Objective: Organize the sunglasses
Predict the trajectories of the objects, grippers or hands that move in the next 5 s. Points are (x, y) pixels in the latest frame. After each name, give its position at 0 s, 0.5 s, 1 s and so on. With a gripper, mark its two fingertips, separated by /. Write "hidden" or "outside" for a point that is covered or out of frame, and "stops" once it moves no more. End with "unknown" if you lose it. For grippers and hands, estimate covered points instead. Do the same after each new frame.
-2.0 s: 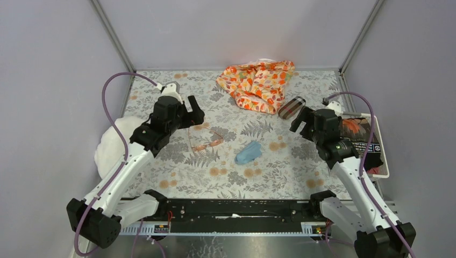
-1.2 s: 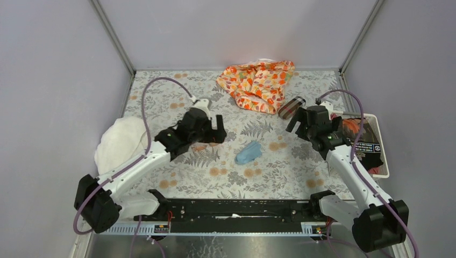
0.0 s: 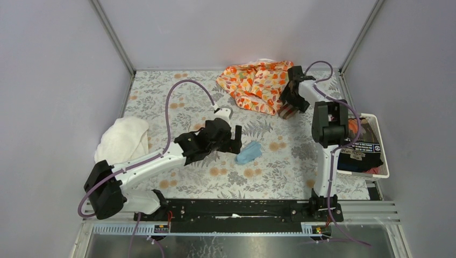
plaid glasses case with tan lining: (291, 108) (291, 120) (274, 146) (275, 148) (264, 140) (251, 124) (245, 122) (243, 124) (244, 125) stops
robot's left gripper: (222, 140)/(241, 144) (221, 140)/(241, 144) (217, 136)/(236, 137) (217, 136)/(235, 135) (216, 134)/(234, 133) (223, 116)/(235, 114) (233, 116)/(240, 114) (238, 119)/(242, 115) (240, 119)/(243, 115) (241, 120)/(243, 115) (237, 124)/(239, 120)
robot's right gripper: (285, 103)/(300, 111) (286, 119)/(297, 125) (267, 146)/(280, 148) (266, 150)/(283, 150) (264, 151)/(276, 151) (244, 130)/(249, 131) (242, 129)/(242, 132) (243, 130)/(240, 134) (242, 133)/(240, 137) (244, 130)/(242, 136) (251, 127)/(246, 136)

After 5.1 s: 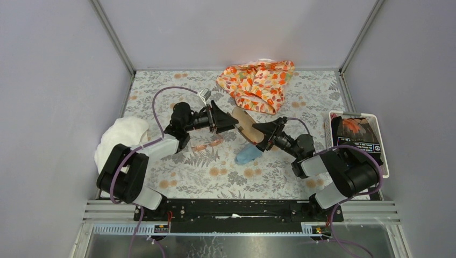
plaid glasses case with tan lining: (247, 125) (247, 126) (246, 129) (251, 131) (260, 134) (275, 133) (276, 136) (273, 136) (273, 136) (278, 132) (286, 137)
robot's left gripper: (237, 124)/(239, 120) (237, 125)/(238, 122) (237, 122)/(238, 120) (239, 128)/(241, 127) (240, 123)/(249, 117) (225, 117)/(239, 113) (216, 123)/(232, 119) (217, 124)/(233, 121) (219, 127)/(235, 124) (221, 128)/(237, 126) (224, 139)/(242, 140)
robot's right gripper: (252, 125)/(247, 135) (255, 121)/(247, 134) (249, 122)/(256, 131) (258, 132)/(262, 134) (262, 140)/(262, 140) (284, 142)/(284, 142) (281, 144)/(282, 145) (277, 140)/(285, 149) (279, 136)/(284, 139) (290, 138)/(290, 138) (293, 136)/(305, 149)

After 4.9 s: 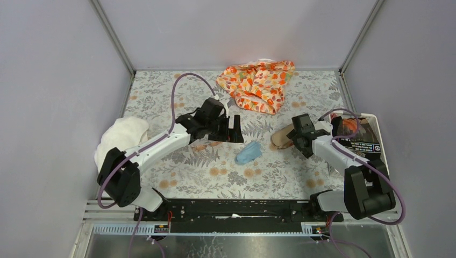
blue cleaning cloth: (249, 153) (249, 153) (249, 153) (249, 153) (249, 153) (247, 153) (246, 153) (246, 150) (246, 131) (245, 146) (246, 153)
robot's left gripper: (225, 139)/(242, 140) (217, 147)/(234, 147) (229, 162)/(239, 160) (234, 162)/(241, 160) (239, 161)/(239, 161) (237, 152)/(237, 152) (237, 153)/(237, 153) (238, 152)/(238, 152) (239, 121)/(239, 121) (231, 160)/(231, 160) (225, 159)/(234, 158)
robot's right gripper: (293, 138)/(305, 150) (287, 124)/(301, 135) (284, 136)/(298, 147) (283, 139)/(297, 149) (272, 144)/(287, 152) (256, 154)/(264, 156) (255, 151)/(259, 152) (258, 151)/(258, 151) (255, 122)/(255, 122) (261, 157)/(261, 157) (263, 158)/(267, 159)

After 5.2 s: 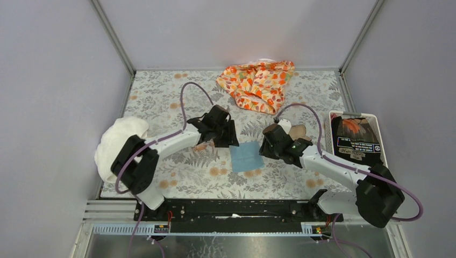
orange-pink sunglasses: (206, 140) (205, 140) (205, 138) (199, 136) (197, 135) (194, 135) stops
robot's left gripper: (229, 146)/(238, 144) (222, 142)/(230, 140) (219, 138)/(228, 137) (223, 168)/(233, 167) (224, 170)/(234, 168) (225, 171)/(233, 170) (233, 171)/(236, 170) (234, 169)/(234, 169) (229, 173)/(229, 173) (231, 170)/(238, 169) (235, 170)/(235, 170)
robot's right gripper: (260, 151)/(266, 152) (259, 151)/(265, 152) (258, 154)/(265, 155) (261, 163)/(266, 164) (262, 165)/(262, 165) (264, 170)/(264, 170) (266, 167)/(269, 168) (264, 169)/(267, 170) (260, 171)/(264, 172) stops

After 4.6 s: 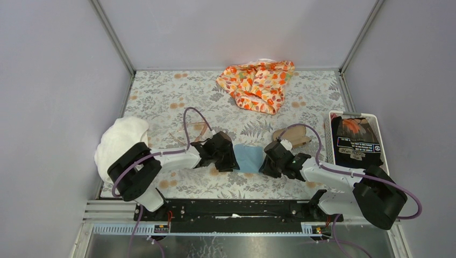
robot's left gripper: (233, 170)/(239, 168) (235, 170)/(235, 170) (233, 172)/(233, 172) (233, 174)/(233, 174) (233, 174)/(233, 174) (236, 168)/(236, 168) (233, 159)/(233, 159) (234, 157)/(234, 157) stops
robot's right gripper: (260, 170)/(263, 172) (260, 170)/(264, 172) (261, 171)/(264, 172) (260, 171)/(263, 172) (263, 173)/(263, 173) (263, 168)/(263, 168) (259, 160)/(259, 160) (261, 157)/(261, 157) (261, 156)/(261, 156) stops

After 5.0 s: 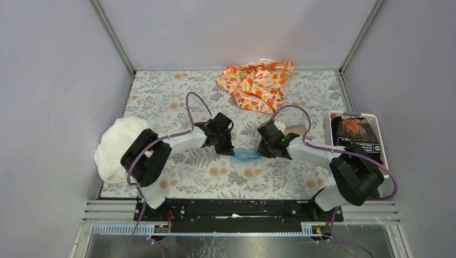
plaid glasses case with tan lining: (291, 136) (291, 136) (291, 136) (291, 136) (290, 137) (289, 139) (290, 142) (290, 147) (291, 148) (277, 135) (259, 133)
robot's left gripper: (233, 154)/(233, 154) (229, 146)/(236, 144) (234, 159)/(235, 158) (237, 156)/(237, 156) (235, 156)/(236, 155) (230, 143)/(235, 142) (226, 144)/(232, 143) (221, 142)/(228, 141) stops
robot's right gripper: (259, 153)/(259, 153) (256, 145)/(259, 146) (258, 156)/(258, 156) (259, 156)/(259, 156) (265, 154)/(265, 155) (274, 133)/(282, 133) (272, 146)/(278, 146) (275, 153)/(277, 153) (275, 152)/(275, 152) (261, 132)/(261, 132) (239, 131)/(239, 131)

